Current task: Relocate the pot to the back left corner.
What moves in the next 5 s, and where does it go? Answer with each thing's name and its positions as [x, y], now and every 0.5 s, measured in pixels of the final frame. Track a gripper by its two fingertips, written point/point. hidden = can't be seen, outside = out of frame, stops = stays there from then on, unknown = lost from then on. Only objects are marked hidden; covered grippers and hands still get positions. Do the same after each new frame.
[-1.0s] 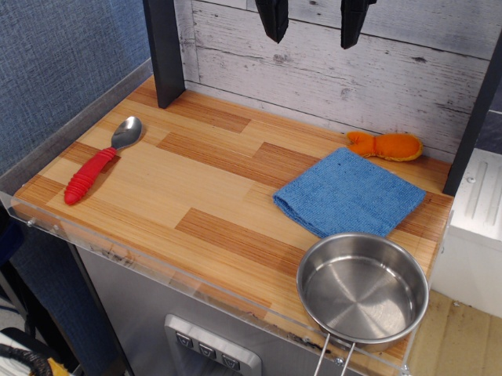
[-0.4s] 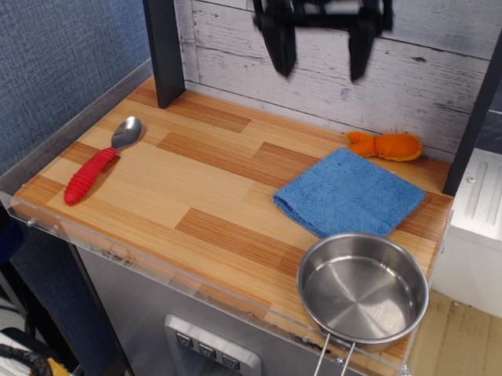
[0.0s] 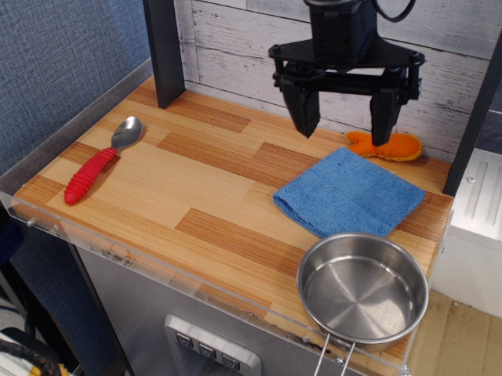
steel pot with wire handle: [362, 294] [362, 294] [362, 294] [362, 294] [362, 294] [363, 292] [366, 287] [401, 249] [436, 212] [400, 141] [326, 52]
black robot gripper: [307, 137]/[379, 146] [289, 215]/[363, 236] [289, 262]/[356, 284] [292, 268]/[356, 292] [296, 271]/[343, 292] [298, 271]/[316, 280] [299, 272]/[311, 277] [329, 235]/[342, 240] [358, 199]/[374, 204] [318, 135]/[334, 139] [256, 62]/[270, 61]

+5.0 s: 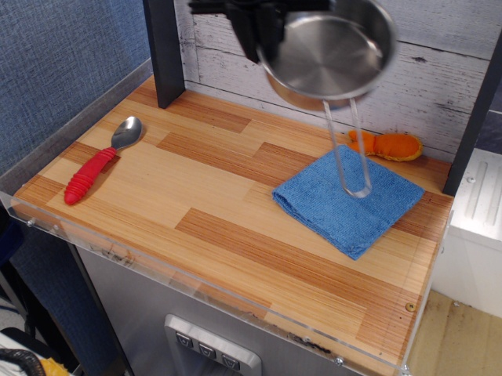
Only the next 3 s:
steel pot with wire handle: [326, 52] [271, 61] [226, 92] [210, 109] [218, 124] [218, 130] [217, 133]
black robot gripper: [256, 62]/[270, 61] [211, 75]/[224, 72] [173, 106]/[187, 102] [161, 123]/[174, 119] [173, 139]/[185, 133] [175, 145]/[186, 140] [168, 153]/[192, 145]

